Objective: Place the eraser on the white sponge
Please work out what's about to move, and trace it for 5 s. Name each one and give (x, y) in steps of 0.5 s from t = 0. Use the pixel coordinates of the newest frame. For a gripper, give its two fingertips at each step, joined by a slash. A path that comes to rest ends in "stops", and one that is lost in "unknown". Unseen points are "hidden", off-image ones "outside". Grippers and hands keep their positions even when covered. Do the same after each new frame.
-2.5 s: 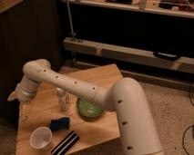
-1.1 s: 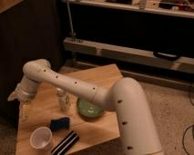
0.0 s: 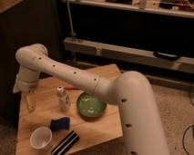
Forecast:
robot's right gripper: (17, 95)/(31, 112) (30, 93)/(45, 111) (38, 103)/(52, 123) (56, 120)/(70, 144) (72, 130)/outside (71, 130)/outside (60, 130)/(74, 152) (61, 132)/(75, 153) (63, 135)/outside (63, 134)/(76, 153) (64, 136)/outside

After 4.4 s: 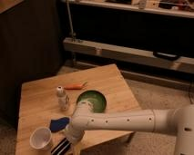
black eraser with white stripes: (65, 144) (65, 144) (65, 144) (65, 144) (65, 144) (65, 144) (65, 144) (64, 144) (64, 145) (65, 145) (68, 141)
robot's right gripper: (62, 134)/(76, 153) (64, 136)/outside (64, 136)/outside (66, 135)/(78, 153) (70, 132)/(82, 152) (69, 131)/(80, 150) (70, 132)/(78, 147) (69, 133)/(78, 147) (70, 136)/(74, 143) (73, 139)/(74, 140) (79, 136)/(80, 137)

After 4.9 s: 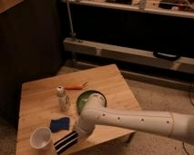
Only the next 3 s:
black eraser with white stripes: (68, 142) (69, 137) (65, 128) (55, 125) (54, 127) stops
clear plastic cup: (42, 139) (42, 139) (42, 139) (35, 141) stops
robot's right gripper: (78, 137)/(79, 138) (79, 132)/(79, 133) (73, 124)/(74, 126) (64, 122)/(65, 123) (64, 122)/(65, 125) (62, 117)/(67, 132) (62, 113)/(69, 133)

